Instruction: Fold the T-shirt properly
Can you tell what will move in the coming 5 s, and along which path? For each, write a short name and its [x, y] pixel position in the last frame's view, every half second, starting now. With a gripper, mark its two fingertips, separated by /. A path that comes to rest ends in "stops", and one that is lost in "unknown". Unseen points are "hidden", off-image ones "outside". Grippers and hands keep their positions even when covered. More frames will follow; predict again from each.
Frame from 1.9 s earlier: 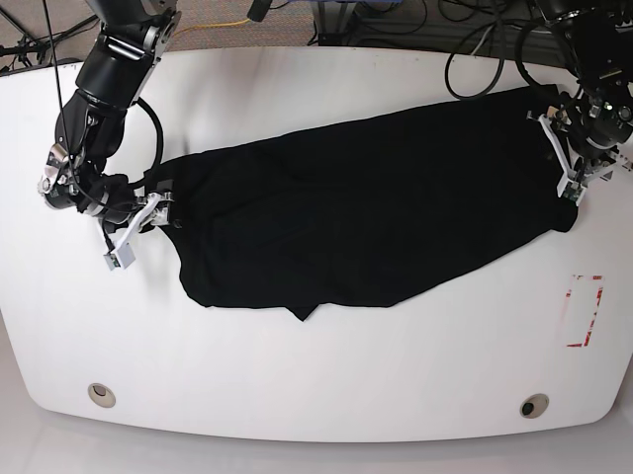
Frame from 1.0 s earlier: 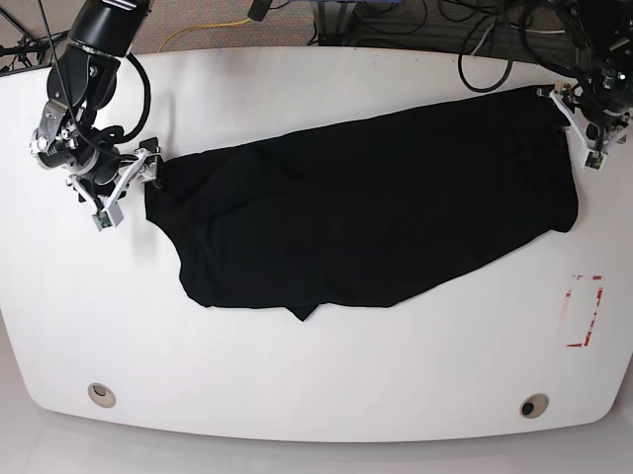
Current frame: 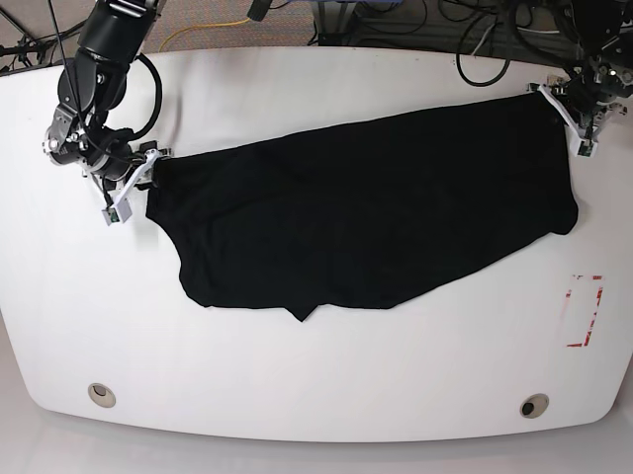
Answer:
black T-shirt: [364, 207] [357, 179] [349, 156] [340, 153] [333, 150] [333, 150] [333, 150] [333, 150] [333, 150] [330, 156] [328, 162]
robot's left gripper: [566, 125]/[550, 122] [564, 125]/[561, 125] [582, 123]/[580, 122] [601, 161]/[577, 149] [607, 232]/[580, 223] [592, 247]/[566, 242] [583, 242]/[557, 237] [582, 237]/[557, 232] [583, 238]/[557, 233] [581, 232]/[555, 227] [581, 233]/[555, 228]
robot's right gripper: [166, 186]/[150, 189] [145, 148]/[143, 148] [141, 90]/[138, 90] [140, 126]/[100, 133] [169, 200]/[128, 214] [228, 247]/[192, 264] [255, 255]/[222, 270] [258, 256]/[242, 263] [252, 260]/[252, 261] [234, 296]/[233, 296] [233, 328]/[232, 329]

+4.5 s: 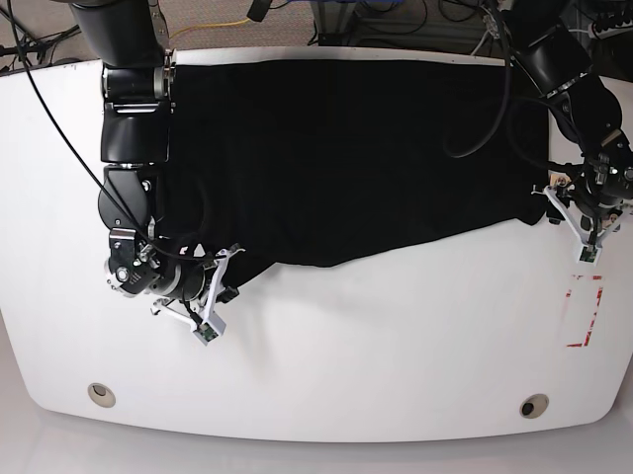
black T-shirt: [330, 156] [328, 162] [326, 168] [324, 173] [324, 174] [327, 178] [332, 186] [337, 187] [346, 175] [362, 158] [373, 147]
robot's left gripper: [581, 232]/[555, 227] [581, 233]/[555, 228] [570, 236]/[540, 230] [545, 229]/[510, 224] [527, 228]/[512, 226] [536, 255]/[533, 255] [544, 251]/[537, 250] [540, 236]/[537, 236] [549, 235]/[546, 235] [562, 234]/[559, 233] [569, 227]/[567, 226]
robot's right gripper: [234, 296]/[233, 296] [233, 328]/[232, 329] [233, 344]/[232, 344] [232, 339]/[232, 340] [227, 339]/[226, 340] [204, 351]/[204, 352] [200, 335]/[199, 336] [199, 318]/[199, 319] [178, 265]/[177, 265] [169, 203]/[168, 203] [188, 151]/[187, 152]

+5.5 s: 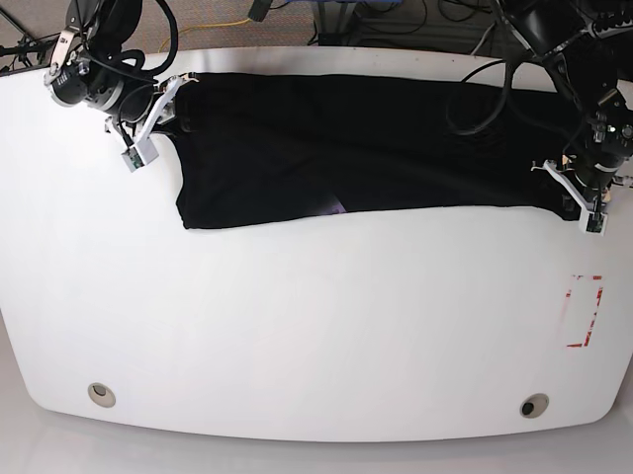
black T-shirt: [374, 145] [374, 145] [370, 155] [366, 164] [351, 179] [336, 195] [336, 195] [336, 195] [336, 195] [346, 199] [354, 203]
robot's left gripper: [572, 213]/[569, 213] [590, 205]/[566, 200] [607, 169]/[584, 164] [578, 160]/[556, 155] [554, 182]/[531, 174] [581, 243]/[547, 236] [559, 252]/[528, 252] [527, 255]/[498, 255] [515, 265]/[508, 265] [538, 304]/[537, 304] [548, 331]/[546, 331]
robot's right gripper: [198, 132]/[189, 136] [225, 139]/[191, 155] [257, 156]/[255, 157] [242, 156]/[240, 157] [205, 188]/[203, 189] [203, 187]/[201, 187] [205, 186]/[203, 187] [208, 186]/[206, 187] stops

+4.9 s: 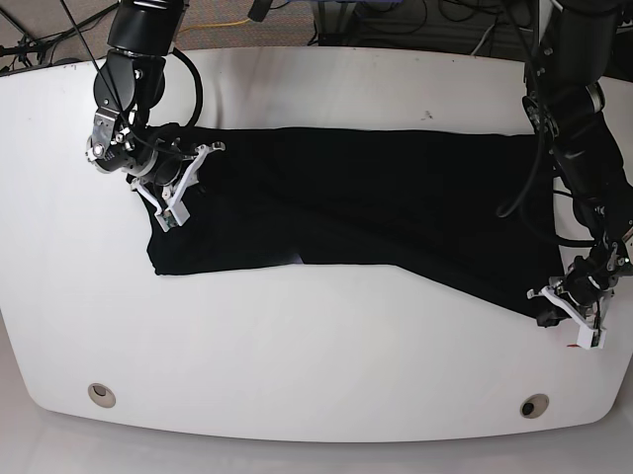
black T-shirt: [356, 204] [348, 199] [338, 193] [337, 188] [338, 185] [338, 185] [338, 185] [340, 185] [341, 186] [341, 187] [315, 186]
robot's left gripper: [548, 331]/[547, 331] [551, 302]/[550, 301] [545, 239]/[544, 239] [553, 217]/[542, 214] [592, 228]/[564, 221] [583, 177]/[559, 175] [567, 170]/[545, 171] [551, 179]/[531, 180] [535, 189]/[532, 190] [536, 204]/[534, 203] [471, 216]/[468, 214]
robot's right gripper: [210, 187]/[209, 187] [211, 186]/[209, 187] [211, 186]/[209, 187] [211, 186]/[209, 187] [212, 187]/[210, 187] [213, 187]/[211, 187] [213, 186]/[212, 187] [217, 185]/[216, 186] [219, 181]/[217, 182] stops

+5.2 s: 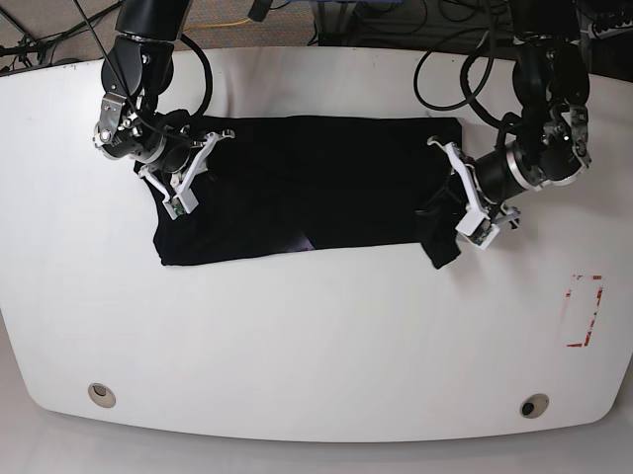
robot's left gripper: [428, 220]/[426, 218] [370, 219]/[367, 216] [365, 226]/[346, 205] [350, 250]/[327, 223] [425, 221]/[421, 218] [424, 197]/[421, 196] [426, 199]/[424, 197] [425, 199]/[422, 197] [425, 194]/[422, 193] [417, 194]/[414, 192] [374, 198]/[371, 196]
robot's right gripper: [221, 176]/[219, 176] [225, 176]/[223, 177] [226, 176]/[224, 176] [226, 176]/[225, 176] [225, 178]/[223, 179] [222, 213]/[184, 225] [143, 216]/[113, 208] [181, 199]/[157, 190] [199, 207]/[188, 202] [178, 205]/[176, 203] [203, 223]/[200, 223]

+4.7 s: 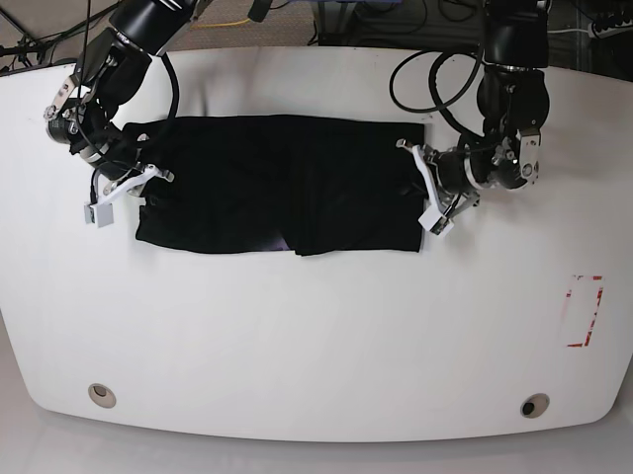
black T-shirt: [281, 185] [293, 186] [305, 188] [311, 187] [344, 196] [347, 197] [349, 197] stops
robot's left gripper: [401, 198]/[398, 196] [359, 192]/[357, 190] [350, 189]/[348, 187] [356, 194]/[345, 186] [408, 241]/[390, 232] [499, 226]/[481, 220] [547, 216]/[529, 213] [549, 217]/[531, 213] [548, 216]/[530, 213] [547, 209]/[529, 205] [547, 208]/[529, 205]
robot's right gripper: [168, 207]/[165, 206] [234, 220]/[231, 221] [331, 218]/[328, 220] [342, 190]/[309, 213] [330, 184]/[297, 210] [333, 186]/[321, 194] [425, 162]/[416, 172] [369, 186]/[359, 195] [376, 173]/[366, 182] [421, 207]/[411, 216] [349, 183]/[339, 193]

